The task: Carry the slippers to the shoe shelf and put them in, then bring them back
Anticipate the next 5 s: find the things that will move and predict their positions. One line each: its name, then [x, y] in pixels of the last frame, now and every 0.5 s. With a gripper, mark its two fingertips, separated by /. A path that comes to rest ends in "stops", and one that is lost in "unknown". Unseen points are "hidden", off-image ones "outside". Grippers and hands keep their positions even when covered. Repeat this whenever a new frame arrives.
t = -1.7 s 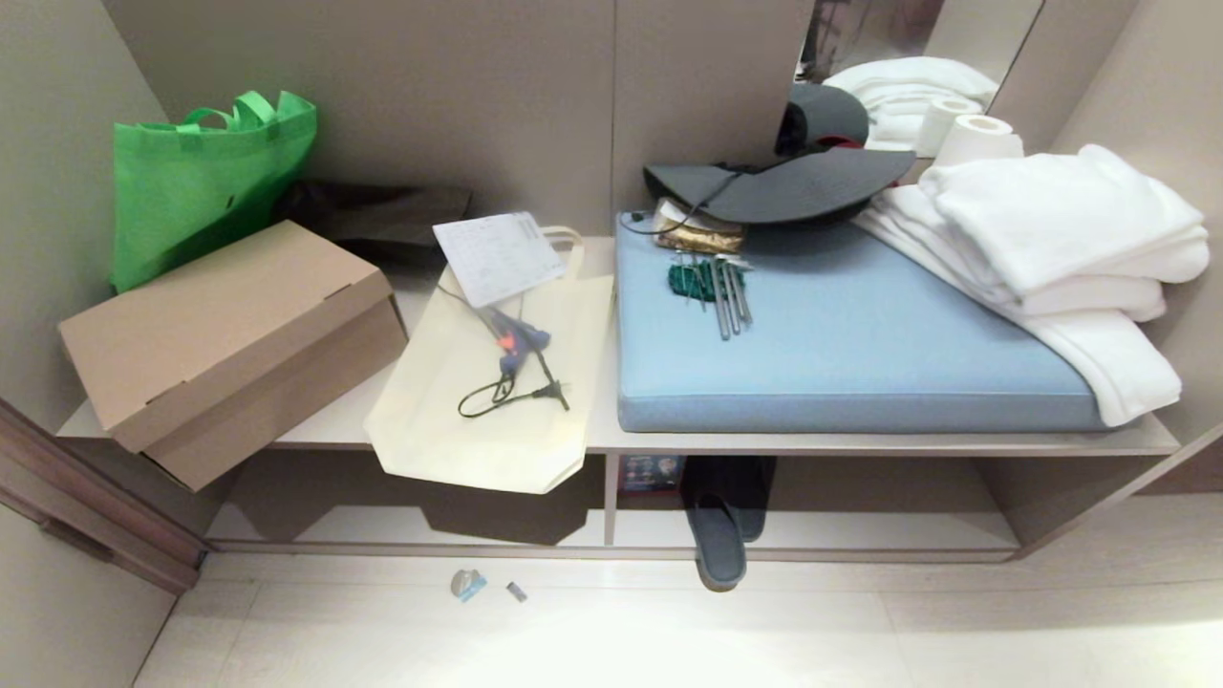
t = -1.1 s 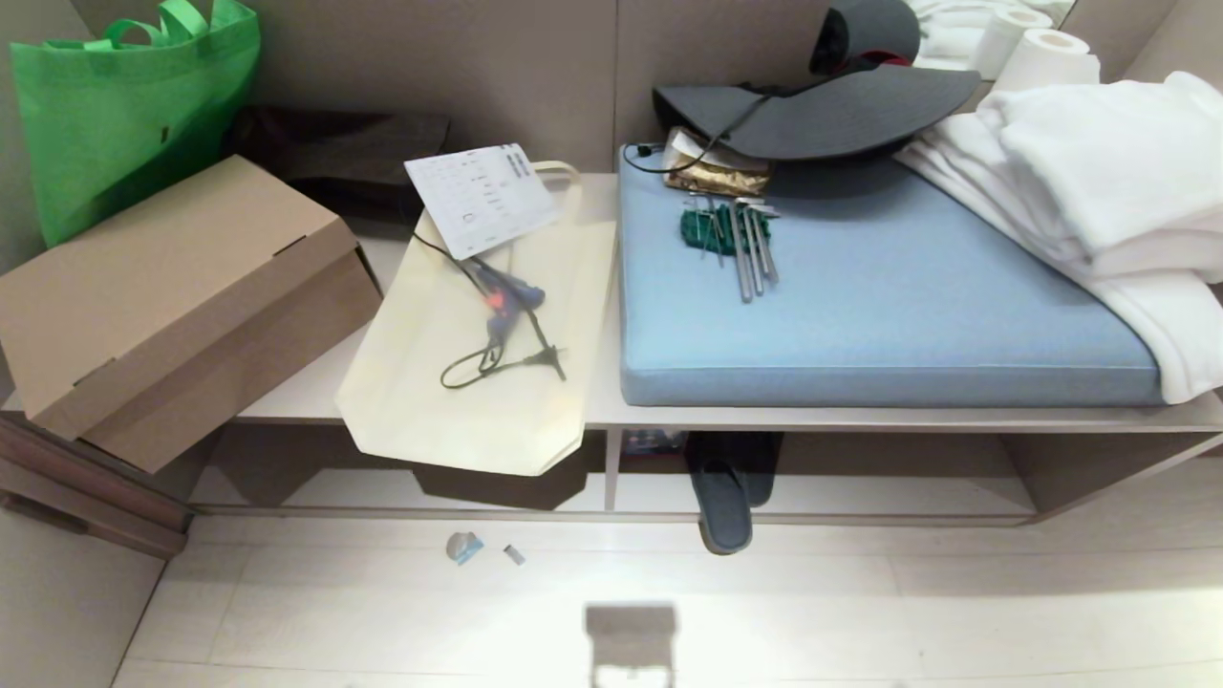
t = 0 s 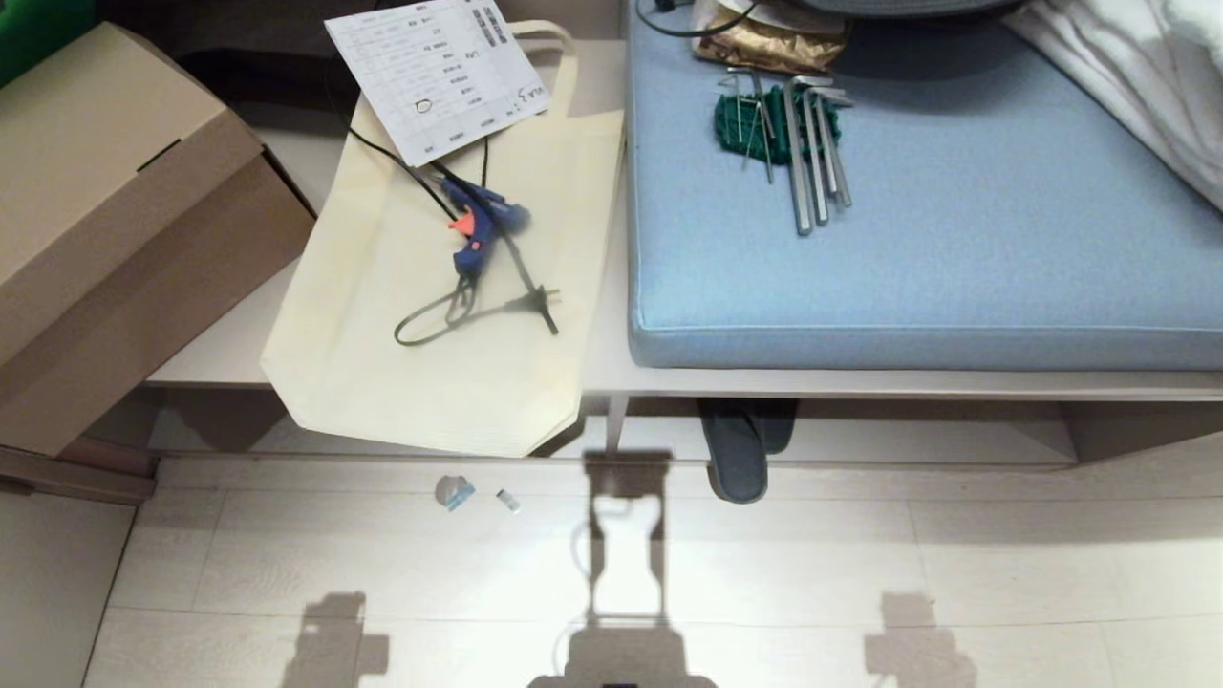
dark grey slipper: [730, 424] [739, 398] [747, 371] [749, 364] [749, 313] [752, 300] [767, 275] [789, 241] [810, 206] stops
dark grey slipper: [770, 376] [782, 348] [793, 319] [795, 312] [798, 261] [803, 249] [823, 220] [851, 180] [879, 140] stops

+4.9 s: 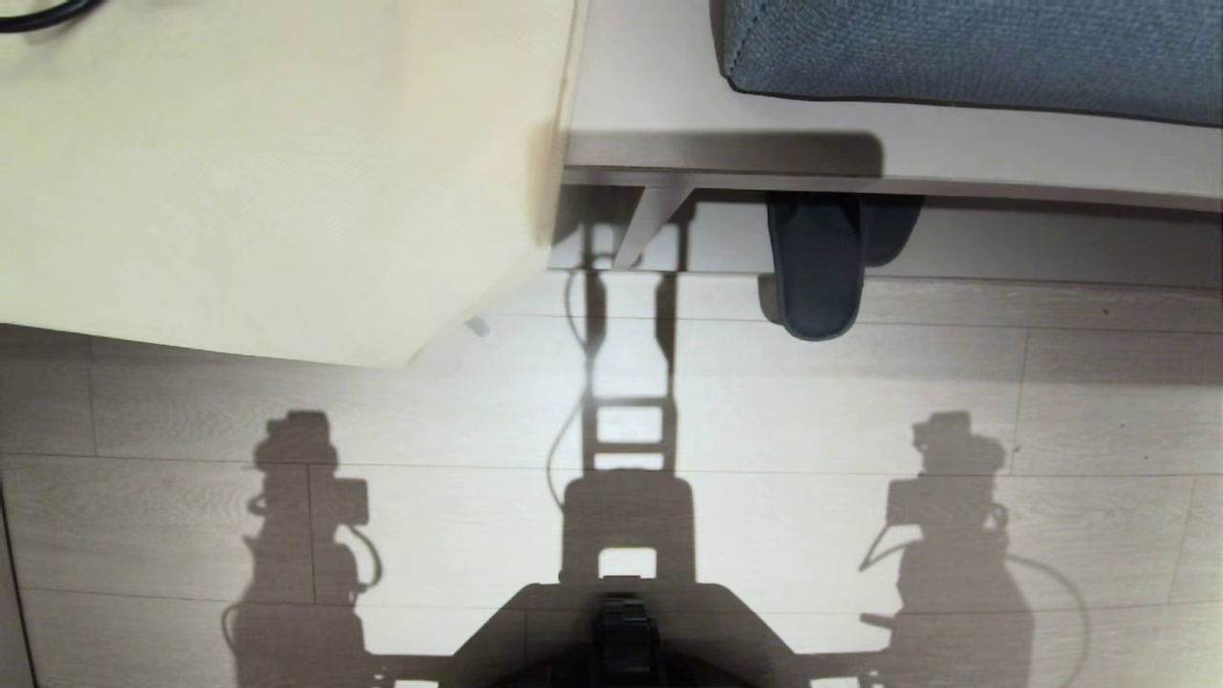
dark grey slipper: [810, 206] [810, 206] [815, 169] [825, 126] [846, 94] [852, 86] stops
dark grey slipper: [879, 140] [879, 140] [891, 102] [910, 58] [938, 27] [946, 19] stops
robot's right gripper: outside outside outside outside outside outside outside outside [1080, 304]/[1117, 284] [1009, 250]/[1104, 215] [950, 179]/[1069, 153]

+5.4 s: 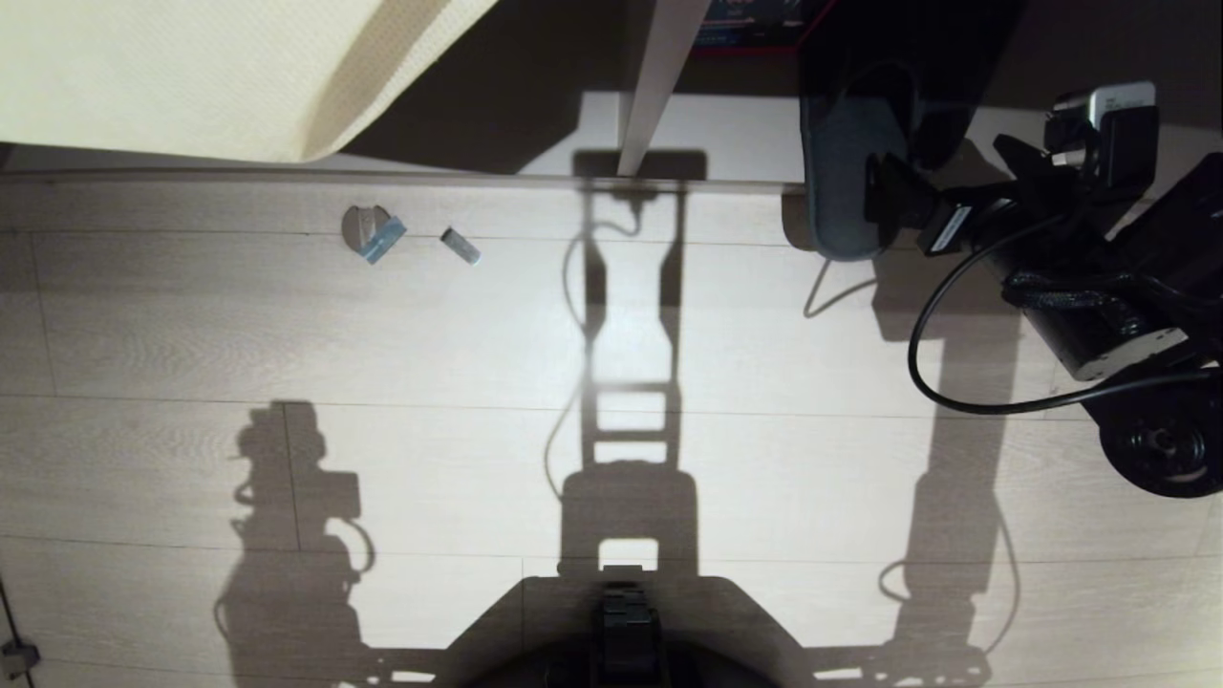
dark grey slipper: [852, 86] [864, 84] [876, 81] [889, 76] [889, 76] [890, 74] [888, 70] [885, 69] [883, 79] [875, 124] [896, 120]
dark grey slipper: [946, 19] [952, 16] [959, 13] [967, 10] [967, 10] [967, 10] [966, 8] [965, 8] [965, 14] [966, 48] [986, 47]
robot's right gripper: [902, 144]/[1014, 129] [862, 152]/[963, 139] [899, 141]/[1005, 129] [931, 126]/[1042, 113] [935, 69]/[1054, 53] [938, 19]/[1062, 14] [936, 4]/[1065, 0] [924, 26]/[1048, 24] [900, 75]/[1016, 69] [895, 141]/[1007, 125] [935, 136]/[1055, 115]

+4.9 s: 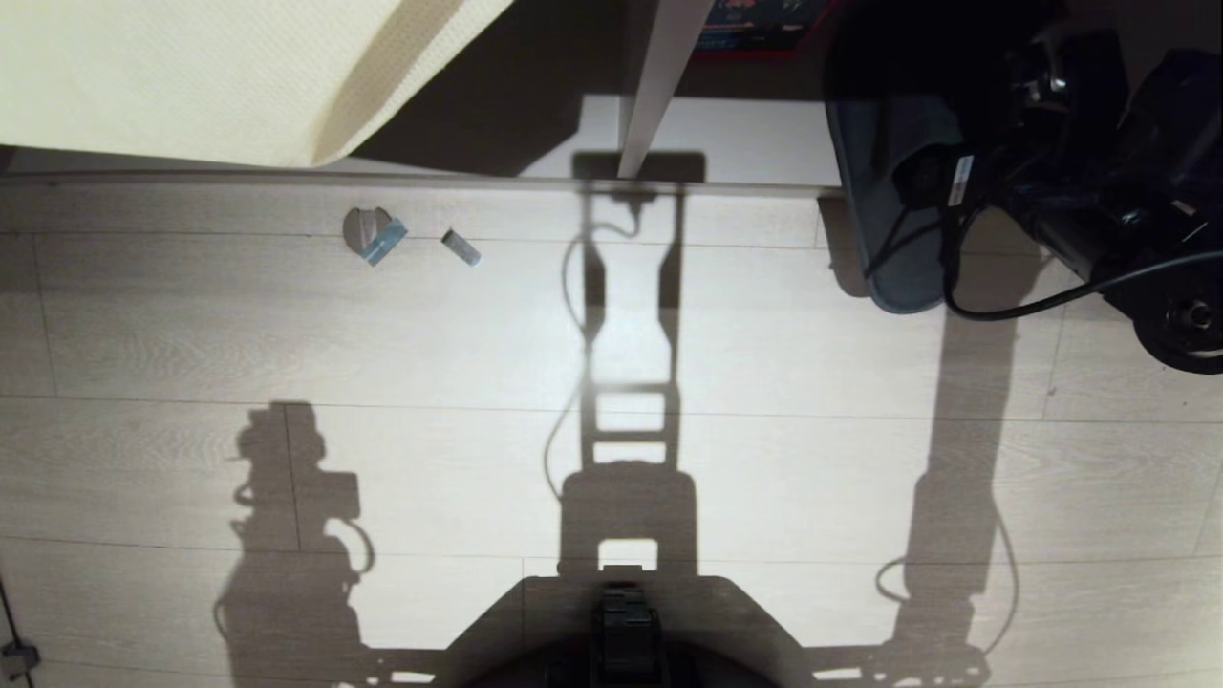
dark grey slipper: [890, 124] [922, 90] [856, 63] [850, 55] [850, 27] [876, 18] [897, 10] stops
dark grey slipper: [982, 50] [1008, 28] [994, 19] [969, 19] [965, 15] [987, 12] [1005, 10] stops
robot's right gripper: [928, 140]/[1046, 119] [955, 81]/[1085, 62] [934, 10]/outside [910, 9]/outside outside outside outside outside [957, 20]/outside [965, 28]/[1098, 19] [962, 23]/[1089, 22]

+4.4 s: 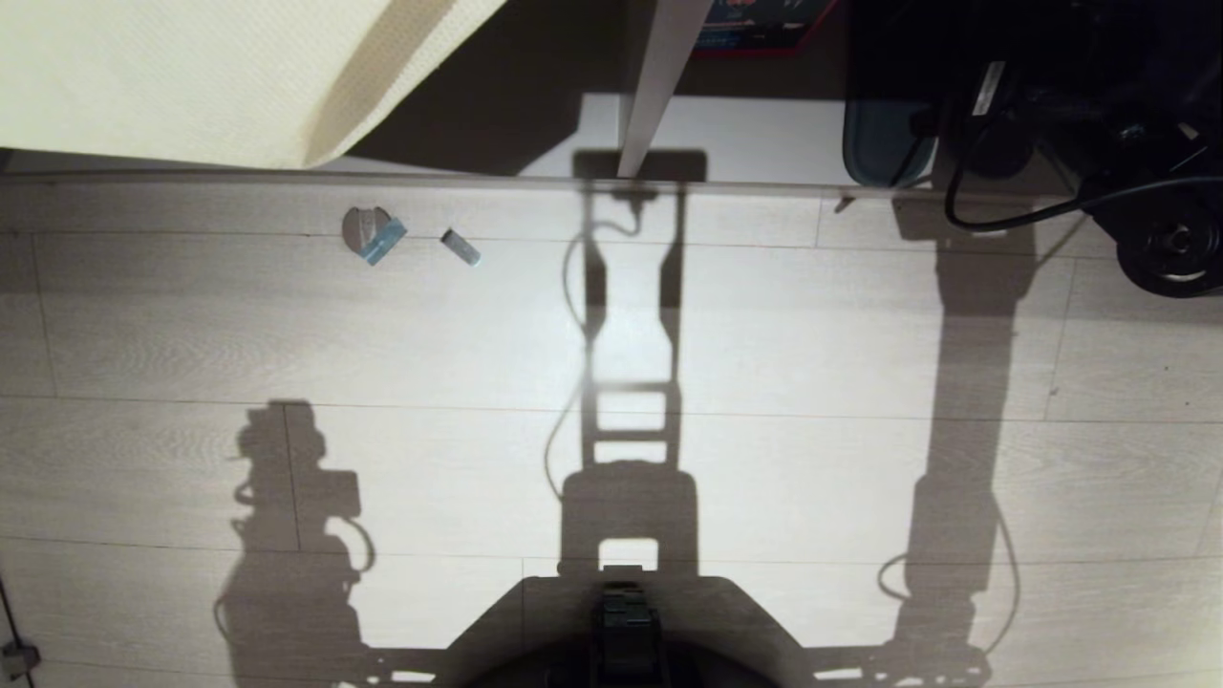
dark grey slipper: [894, 19] [896, 16] [899, 13] [901, 10] [904, 5] [906, 2] [906, 2] [907, 2] [903, 6] [885, 38] [896, 85]
dark grey slipper: [1005, 13] [1004, 12] [1002, 11] [1000, 8] [995, 5] [991, 4] [988, 4] [989, 5] [991, 16] [987, 80] [1004, 138]
robot's right gripper: [966, 28]/[1101, 15] [960, 26]/[1088, 25] [955, 31]/[1080, 31] [953, 30]/[1073, 33] [943, 18]/[1062, 20] [940, 26]/[1030, 29] [952, 34]/[996, 34] outside outside [922, 64]/[925, 64] [901, 115]/[905, 114]

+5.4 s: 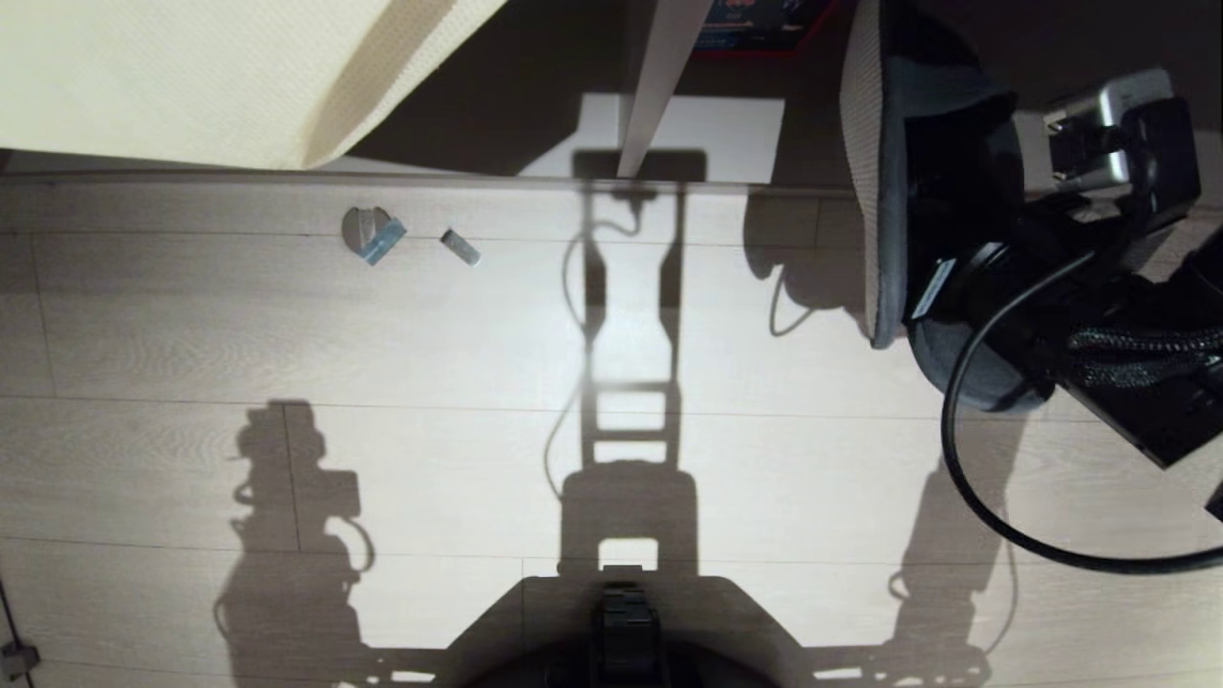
dark grey slipper: [910, 130] [993, 215] [1103, 277] hidden hidden hidden [1172, 667] stops
dark grey slipper: [1036, 191] [1138, 257] [1213, 306] hidden hidden hidden [1221, 671] stops
robot's right gripper: [896, 172]/[899, 171] [1006, 214]/[1010, 213] [1168, 313]/[1170, 311] outside outside outside outside outside stops

